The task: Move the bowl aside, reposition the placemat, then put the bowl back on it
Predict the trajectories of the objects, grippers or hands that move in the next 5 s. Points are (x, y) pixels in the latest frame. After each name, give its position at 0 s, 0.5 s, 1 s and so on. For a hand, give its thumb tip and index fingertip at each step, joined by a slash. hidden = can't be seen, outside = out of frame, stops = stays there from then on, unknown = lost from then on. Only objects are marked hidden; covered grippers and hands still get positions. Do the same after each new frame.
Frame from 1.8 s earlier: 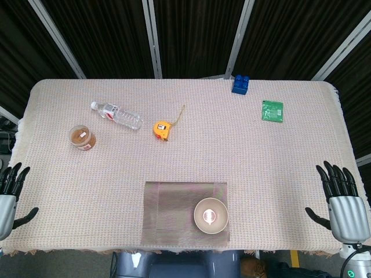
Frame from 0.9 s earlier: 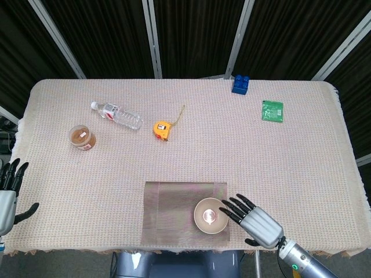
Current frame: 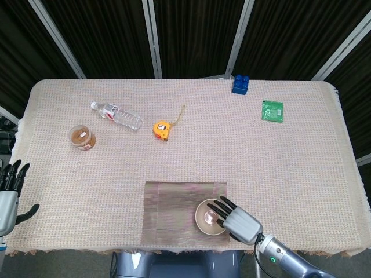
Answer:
beige bowl: (212, 217) (221, 204) (254, 177) (281, 161) (281, 161) (284, 162) stops
left robot hand: (38, 205)/(29, 164) (39, 206)/(30, 165) (40, 206)/(31, 166) (41, 207)/(33, 166) (45, 208)/(37, 167) (90, 223)/(103, 192) (121, 235)/(136, 219) (131, 241)/(146, 229) (140, 244)/(154, 233) (144, 243)/(155, 235) (147, 242)/(155, 235)
right robot hand: (230, 233)/(217, 221) (233, 221)/(226, 209) (261, 196)/(258, 185) (284, 181)/(281, 165) (289, 184)/(284, 149) (295, 192)/(302, 154) (300, 194)/(309, 155) stops

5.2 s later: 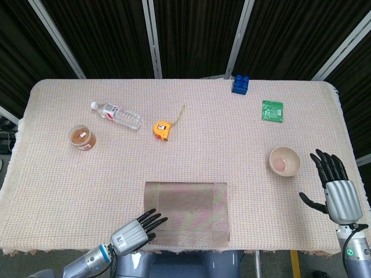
brown woven placemat: (185, 214) (186, 212) (185, 206) (186, 188) (180, 183) (180, 183) (180, 183) (180, 183) (180, 182) (179, 180) (178, 180)
left robot hand: (148, 241)/(155, 235) (154, 229)/(159, 222) (158, 164)/(161, 158) (141, 139)/(143, 128) (119, 143)/(119, 111) (79, 154)/(75, 119) (57, 168)/(50, 134) (51, 174)/(43, 140) (53, 175)/(47, 140) (54, 175)/(47, 140) (56, 176)/(50, 141)
right robot hand: (300, 193)/(311, 154) (303, 192)/(315, 153) (311, 188)/(325, 149) (312, 187)/(327, 148) (302, 193)/(310, 154) (267, 215)/(254, 179) (241, 228)/(218, 199) (229, 234)/(203, 208) (226, 233)/(201, 209) (222, 228)/(200, 207) (224, 227)/(204, 210)

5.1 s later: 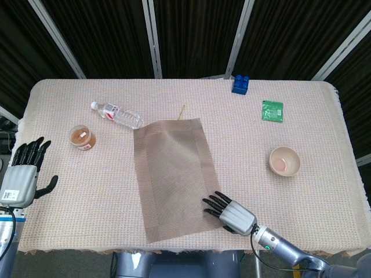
brown woven placemat: (178, 180) (179, 181) (180, 183) (198, 185) (217, 175) (219, 167) stops
left robot hand: (56, 177)/(50, 141) (57, 177)/(51, 142) (58, 179)/(53, 144) (58, 180)/(53, 145) (58, 180)/(52, 145) (64, 181)/(62, 147) (97, 183)/(106, 153) (132, 183)/(148, 159) (146, 183)/(162, 163) (150, 186)/(165, 169) (156, 185)/(168, 173)
right robot hand: (224, 226)/(205, 210) (221, 224)/(213, 216) (222, 225)/(216, 218) (249, 204)/(243, 198) (261, 168)/(256, 161) (269, 151)/(260, 136) (290, 174)/(288, 140) (296, 197)/(303, 155) (294, 200)/(303, 158) (295, 198)/(306, 156) (295, 197)/(307, 156)

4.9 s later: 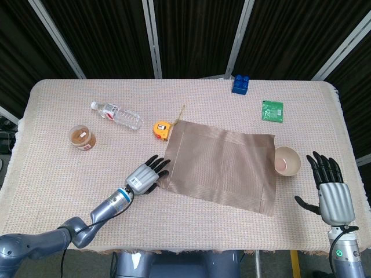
brown woven placemat: (220, 167) (221, 168) (220, 170) (216, 175) (207, 186) (192, 194) (180, 200) (176, 201) stops
left robot hand: (156, 185)/(168, 173) (159, 186)/(171, 175) (161, 189)/(167, 182) (156, 194)/(160, 188) (143, 202)/(147, 196) (129, 220)/(134, 213) (118, 234)/(123, 226) (113, 235)/(118, 226) (104, 226)/(119, 197) (70, 184)/(67, 149) (63, 179)/(58, 144)
right robot hand: (296, 197)/(307, 156) (294, 198)/(306, 156) (295, 198)/(307, 156) (295, 198)/(307, 157) (293, 201)/(305, 160) (292, 203)/(304, 162) (292, 204)/(304, 163) (292, 205)/(305, 164) (296, 202)/(307, 160) (291, 199)/(296, 157) (288, 191)/(288, 162)

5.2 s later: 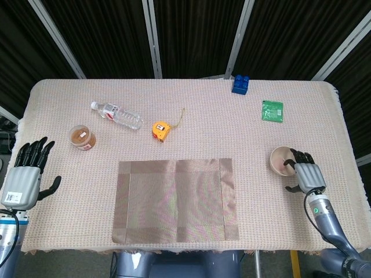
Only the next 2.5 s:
beige bowl: (285, 161) (284, 160) (263, 159) (213, 176) (184, 189) (176, 193)
left robot hand: (60, 177)/(54, 142) (60, 178)/(54, 142) (61, 179)/(55, 143) (57, 177)/(51, 141) (53, 176)/(45, 140) (50, 176)/(42, 140)
right robot hand: (286, 188)/(285, 163) (283, 175)/(283, 170) (266, 177)/(265, 170) (224, 190)/(217, 182) (205, 200)/(189, 185) (209, 204)/(182, 178)

